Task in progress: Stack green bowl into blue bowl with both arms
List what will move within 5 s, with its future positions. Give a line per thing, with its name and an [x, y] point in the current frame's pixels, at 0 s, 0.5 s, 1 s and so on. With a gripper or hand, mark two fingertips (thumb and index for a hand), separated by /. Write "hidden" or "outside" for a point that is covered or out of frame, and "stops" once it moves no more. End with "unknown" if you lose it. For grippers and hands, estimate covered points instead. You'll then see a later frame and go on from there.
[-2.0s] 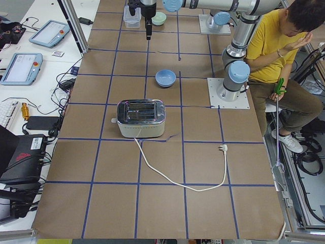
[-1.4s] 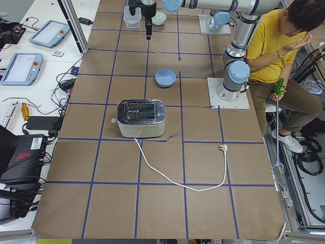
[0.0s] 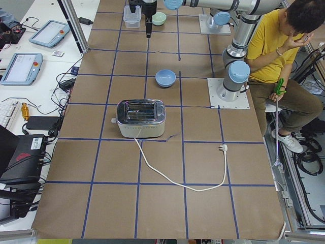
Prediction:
blue bowl: [166, 78] [166, 78] [166, 78] [166, 78] [166, 78] [165, 76] [163, 72] [158, 60] [151, 47] stops
green bowl: [158, 19] [158, 19] [158, 19] [158, 19] [158, 19] [158, 19] [158, 19] [158, 18] [157, 16] [155, 10] hidden
green-handled reacher stick: [277, 127] [277, 127] [277, 127] [277, 127] [277, 127] [278, 128] [279, 129] [284, 131] [290, 133] [300, 131] [310, 117]
left gripper: [149, 38]/[149, 36] [149, 39]/[149, 37] [153, 52]/[152, 48] [157, 66]/[156, 61] [163, 81]/[163, 75] [166, 87]/[165, 82] [163, 82]/[163, 79] [158, 69]/[158, 67] [153, 54]/[152, 52] [154, 53]/[153, 51] [149, 51]/[149, 49]
hand on the right: [292, 34]/[307, 34] [288, 30]/[308, 34] [289, 32]/[308, 34] [292, 36]/[307, 37] [298, 44]/[303, 47] [297, 58]/[296, 63] [287, 79]/[284, 87] [282, 86]/[278, 95] [279, 86]/[275, 96] [279, 84]/[276, 92] [282, 79]/[281, 88]

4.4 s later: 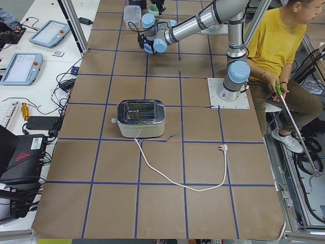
green bowl: [155, 10] hidden hidden hidden [158, 26] [156, 34] [154, 40] [153, 45] stops
green-handled reacher stick: [298, 133] [308, 119] [318, 105] [322, 98] [323, 95] [322, 98] [322, 97] [322, 94] [321, 90] stops
left gripper: [154, 53]/[154, 51] [149, 52]/[149, 49] [144, 50]/[145, 46] [145, 48]/[146, 44] [148, 47]/[149, 43] [148, 47]/[149, 43] [148, 46]/[149, 43] [147, 45]/[148, 41] [147, 43]/[148, 40] stops
right gripper: [159, 12]/[161, 14] outside outside outside [153, 27]/[151, 29] [152, 36]/[151, 38] [152, 41]/[150, 44] [152, 44]/[150, 47] outside outside outside
hand on the right: [279, 84]/[276, 93] [282, 80]/[280, 89] [285, 75]/[285, 85] [291, 75]/[292, 85] [297, 77]/[299, 86] [298, 79]/[301, 88] [299, 79]/[300, 88] [298, 78]/[299, 87] [295, 74]/[296, 83] [290, 73]/[290, 81] [291, 71]/[290, 79]

